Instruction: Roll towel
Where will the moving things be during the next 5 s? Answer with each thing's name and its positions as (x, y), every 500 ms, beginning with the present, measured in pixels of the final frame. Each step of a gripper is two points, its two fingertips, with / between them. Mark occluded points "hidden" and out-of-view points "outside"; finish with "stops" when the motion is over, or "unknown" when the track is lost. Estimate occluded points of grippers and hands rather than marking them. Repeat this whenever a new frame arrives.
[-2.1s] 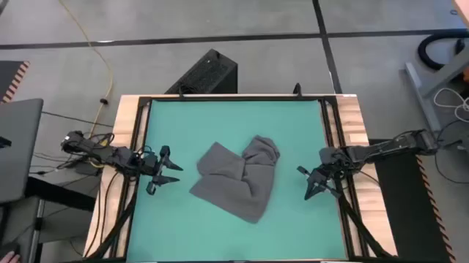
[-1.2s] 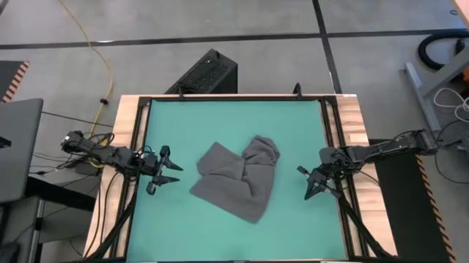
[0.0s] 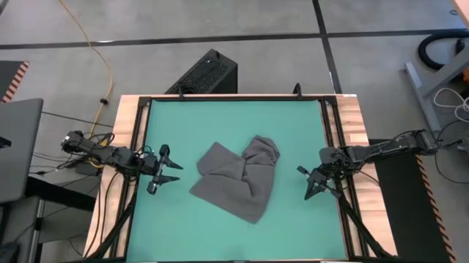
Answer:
gray towel: (239, 179) (239, 179) (239, 179) (239, 179) (239, 179) (239, 179) (241, 178) (247, 174) (245, 174) (243, 180) (239, 184)
robot's left gripper: (183, 169)/(180, 178) (181, 158)/(179, 166) (183, 149)/(183, 155) (208, 171)/(208, 179) (216, 140)/(219, 148) (216, 138)/(218, 145) (218, 148)/(218, 149) (225, 134)/(225, 134) (218, 153)/(218, 153) (206, 197)/(206, 197) (199, 219)/(199, 219)
robot's right gripper: (305, 200)/(304, 199) (302, 197)/(301, 196) (296, 185)/(295, 183) (291, 179)/(290, 178) (278, 175)/(277, 173) (268, 177)/(267, 171) (270, 183)/(268, 178) (281, 199)/(277, 193) (277, 189)/(275, 183) (267, 165)/(268, 155) (265, 155)/(269, 145)

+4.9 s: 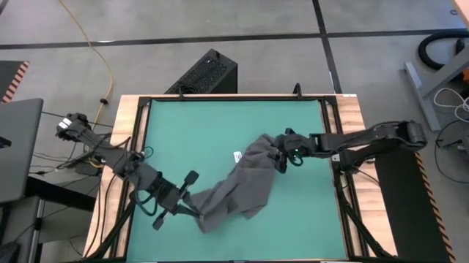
gray towel: (239, 183) (236, 191) (239, 167) (243, 136) (245, 146) (247, 165) (249, 185) (245, 185) (245, 171) (245, 159) (243, 153)
robot's left gripper: (201, 217)/(201, 217) (195, 225)/(195, 225) (196, 179)/(196, 179) (196, 140)/(196, 140) (171, 117)/(171, 117) (201, 174)/(201, 174) (206, 187)/(206, 187) (194, 174)/(194, 174) (188, 144)/(188, 144) (199, 105)/(199, 105) (197, 82)/(197, 82)
robot's right gripper: (267, 156)/(271, 145) (256, 165)/(256, 164) (280, 122)/(280, 122) (274, 89)/(275, 89) (259, 94)/(260, 93) (279, 155)/(279, 154) (286, 181)/(287, 178) (292, 178)/(293, 170) (290, 156)/(292, 149) (283, 136)/(285, 131) (295, 171)/(296, 165)

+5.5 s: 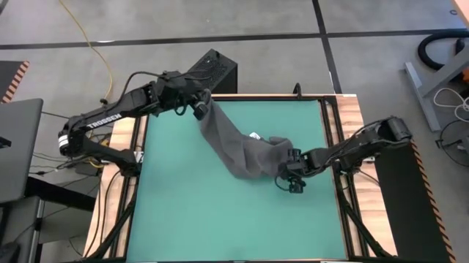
gray towel: (242, 147) (245, 163) (246, 197) (242, 150) (241, 145) (239, 141) (239, 140) (239, 140) (238, 142) (240, 173) (236, 194)
robot's left gripper: (205, 90)/(205, 90) (209, 118)/(209, 118) (186, 111)/(186, 111) (189, 110)/(189, 110) (182, 127)/(183, 129) (195, 134)/(199, 143) (238, 161)/(234, 169) (235, 164)/(233, 169) (234, 168)/(234, 168) (225, 188)/(225, 188) (199, 178)/(199, 178)
robot's right gripper: (286, 176)/(286, 171) (280, 183)/(280, 183) (292, 150)/(292, 150) (289, 129)/(289, 129) (285, 131)/(286, 131) (285, 131)/(285, 131) (284, 133)/(284, 133) (284, 133)/(284, 133) (287, 134)/(287, 134) (299, 159)/(299, 158) (298, 164)/(298, 164)

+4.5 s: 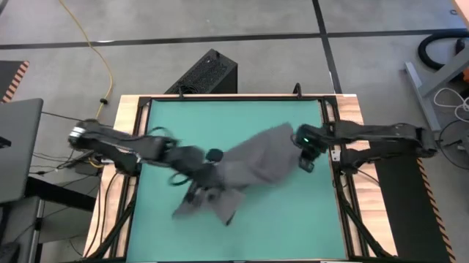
gray towel: (240, 173) (236, 194) (233, 178) (231, 175) (229, 173) (229, 174) (232, 177) (234, 181) stops
robot's left gripper: (225, 188)/(225, 188) (199, 178)/(199, 178) (197, 155)/(197, 155) (192, 150)/(192, 150) (192, 150)/(192, 150) (192, 151)/(192, 151) (192, 160)/(192, 160) (180, 180)/(180, 180) (181, 189)/(182, 191) (178, 195)/(179, 205) (191, 185)/(193, 195)
robot's right gripper: (299, 159)/(299, 158) (298, 164)/(298, 164) (282, 139)/(283, 135) (285, 147)/(287, 139) (274, 171)/(275, 163) (270, 170)/(272, 163) (284, 166)/(284, 165) (316, 155)/(316, 154) (317, 155)/(317, 155) (317, 158)/(317, 157) (314, 159)/(314, 158)

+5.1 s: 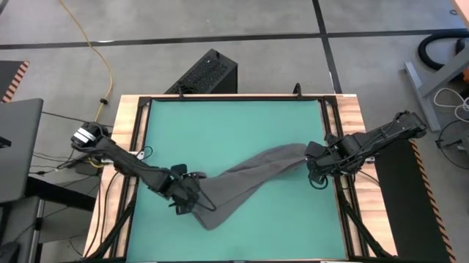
gray towel: (235, 183) (235, 183) (235, 183) (241, 198) (249, 224) (252, 201) (241, 169) (236, 160) (233, 155) (235, 162) (237, 167)
robot's left gripper: (191, 186)/(192, 195) (194, 188)/(194, 196) (196, 194)/(196, 194) (175, 199)/(175, 199) (120, 224)/(120, 224) (181, 133)/(181, 133) (171, 121)/(171, 121) (162, 123)/(162, 123) (154, 116)/(154, 116) (159, 137)/(159, 137) (167, 176)/(167, 176)
robot's right gripper: (314, 159)/(314, 159) (314, 159)/(315, 159) (314, 160)/(314, 160) (326, 183)/(325, 183) (370, 207)/(369, 207) (321, 134)/(321, 133) (313, 122)/(314, 121) (310, 118)/(310, 118) (300, 106)/(300, 105) (298, 123)/(298, 123) (312, 142)/(312, 141)

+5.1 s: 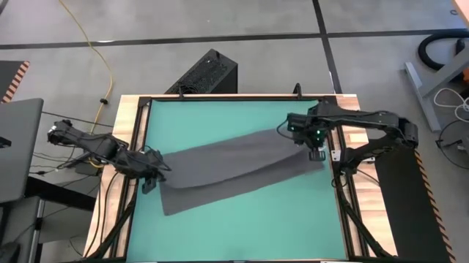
robot's left gripper: (167, 180)/(167, 180) (169, 185)/(169, 185) (170, 193)/(170, 193) (166, 195)/(166, 195) (166, 195)/(166, 195) (165, 202)/(165, 202) (165, 205)/(165, 205) (166, 205)/(166, 207) (169, 202)/(169, 206) (177, 189)/(178, 193) (169, 176)/(170, 178)
robot's right gripper: (314, 146)/(314, 145) (320, 157)/(320, 157) (320, 164)/(320, 164) (321, 166)/(321, 165) (320, 168)/(320, 168) (321, 169)/(321, 169) (322, 172)/(322, 172) (323, 172)/(322, 172) (323, 167)/(321, 163) (306, 160)/(304, 154) (297, 156)/(297, 152)

